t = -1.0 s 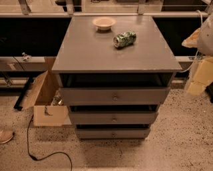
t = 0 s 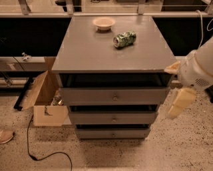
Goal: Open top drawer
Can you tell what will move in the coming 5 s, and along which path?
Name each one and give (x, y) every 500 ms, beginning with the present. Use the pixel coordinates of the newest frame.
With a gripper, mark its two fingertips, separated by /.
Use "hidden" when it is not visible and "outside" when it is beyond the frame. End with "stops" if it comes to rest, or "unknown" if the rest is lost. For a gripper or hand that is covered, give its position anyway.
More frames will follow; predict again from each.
robot gripper with yellow fingers: (165, 70)/(169, 118) (153, 85)/(156, 127) (149, 92)/(150, 131) (144, 86)/(147, 123) (141, 81)/(145, 115) (140, 80)/(144, 110) (142, 83)/(143, 109) (144, 87)/(144, 102) (145, 89)/(144, 101) (146, 84)/(146, 109) (145, 84)/(148, 115)

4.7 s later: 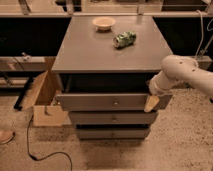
gray top drawer: (115, 93) (115, 93) (115, 94) (115, 95) (115, 97) (116, 99) (116, 100) (116, 100) (116, 101) (116, 101) (116, 103)
robot gripper with yellow fingers: (146, 82)/(146, 111) (145, 86)/(149, 116) (147, 90)/(151, 122) (147, 92)/(149, 113) (148, 97)/(149, 110) (149, 102)/(150, 111) (148, 103)/(150, 112) (148, 104)/(150, 113) (147, 103)/(153, 123) (147, 103)/(157, 132) (149, 109)/(155, 133)

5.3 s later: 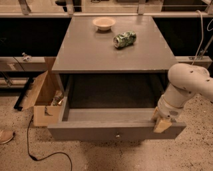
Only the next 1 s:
robot gripper with yellow fingers: (152, 120)/(155, 131) (153, 122)/(157, 135) (155, 122)/(160, 135)

